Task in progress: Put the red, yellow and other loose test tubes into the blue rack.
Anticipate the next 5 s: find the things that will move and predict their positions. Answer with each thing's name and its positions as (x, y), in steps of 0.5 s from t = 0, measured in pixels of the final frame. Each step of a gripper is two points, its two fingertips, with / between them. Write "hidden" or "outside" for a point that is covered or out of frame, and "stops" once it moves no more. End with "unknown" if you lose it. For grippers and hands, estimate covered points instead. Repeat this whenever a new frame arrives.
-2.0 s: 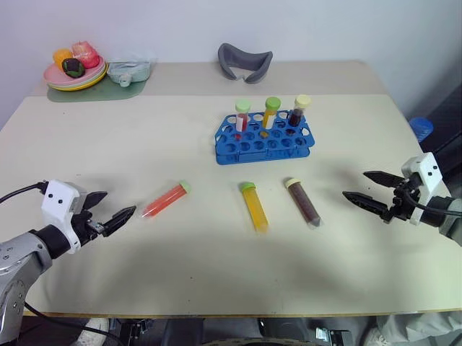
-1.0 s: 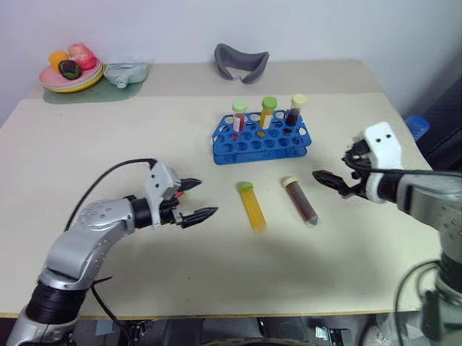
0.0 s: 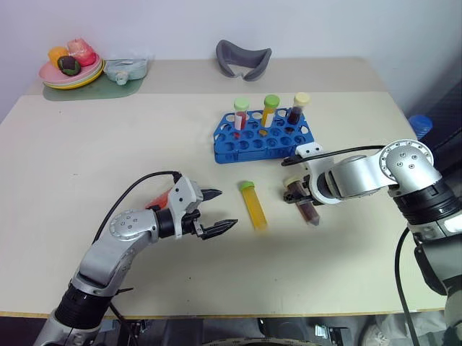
dark brown test tube with cream cap: (302, 201) (305, 200) (311, 148) (312, 116) (308, 117) (302, 126) (299, 129) (298, 130) (300, 130) (298, 130) hidden
yellow test tube with green cap: (253, 206) (253, 206) (253, 206) (253, 206) (253, 206) (250, 206) (250, 205) (250, 205) (265, 203) (270, 202) (271, 110)
left gripper: (238, 220)/(223, 192) (235, 222)/(219, 192) (238, 205)/(219, 177) (240, 192)/(220, 165) (240, 189)/(220, 162) (239, 192)/(218, 166) (229, 191)/(209, 165) (216, 195)/(198, 168) (209, 212)/(193, 184) (208, 213)/(192, 186) (217, 197)/(197, 172)
right gripper: (286, 197)/(306, 185) (290, 191)/(305, 185) (301, 140)/(317, 137) (305, 108)/(323, 106) (302, 109)/(319, 107) (290, 109)/(320, 105) (277, 151)/(307, 137) (250, 186)/(276, 172) (248, 196)/(269, 187) (256, 193)/(270, 188) (261, 98)/(279, 94)

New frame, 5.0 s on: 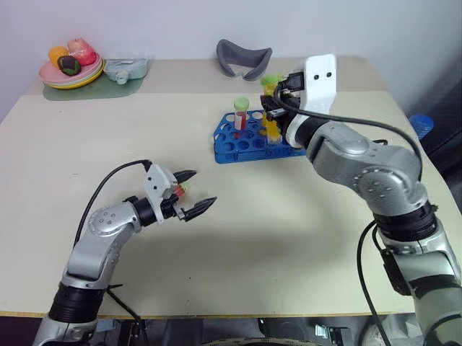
yellow test tube with green cap: (271, 110) (271, 112) (274, 119) (272, 124) (270, 134) (271, 134) (270, 134) (271, 134) (274, 135) stops
red test tube with light green cap: (165, 199) hidden hidden hidden hidden (162, 199) (161, 200) (170, 192) (208, 160) (248, 136) (241, 124)
left gripper: (217, 197)/(197, 172) (232, 177)/(209, 155) (234, 176)/(210, 154) (233, 180)/(210, 158) (222, 180)/(199, 158) (199, 183)/(176, 163) (182, 200)/(165, 183) (185, 198)/(170, 181) (223, 162)/(208, 147) (263, 129)/(245, 119) (252, 117)/(237, 111)
right gripper: (261, 98)/(279, 94) (262, 100)/(281, 99) (268, 109)/(285, 107) (265, 112)/(285, 108) (258, 116)/(287, 102) (252, 137)/(278, 107) (239, 203)/(250, 169) (242, 207)/(254, 174) (251, 198)/(270, 174) (261, 188)/(285, 173) (263, 185)/(289, 172)

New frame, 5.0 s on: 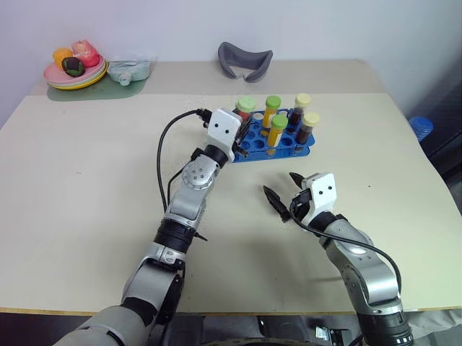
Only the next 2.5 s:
red test tube with light green cap: (241, 124) (248, 125) (247, 125) (248, 126) (245, 138) (245, 138)
left gripper: (252, 117)/(237, 111) (259, 115)/(243, 112) (258, 116)/(242, 112) (260, 118)/(243, 113) (269, 128)/(238, 112) (235, 128)/(201, 112)
right gripper: (263, 185)/(289, 172) (263, 185)/(289, 170) (263, 185)/(289, 170) (263, 185)/(289, 170) (263, 183)/(289, 169) (291, 172)/(318, 154)

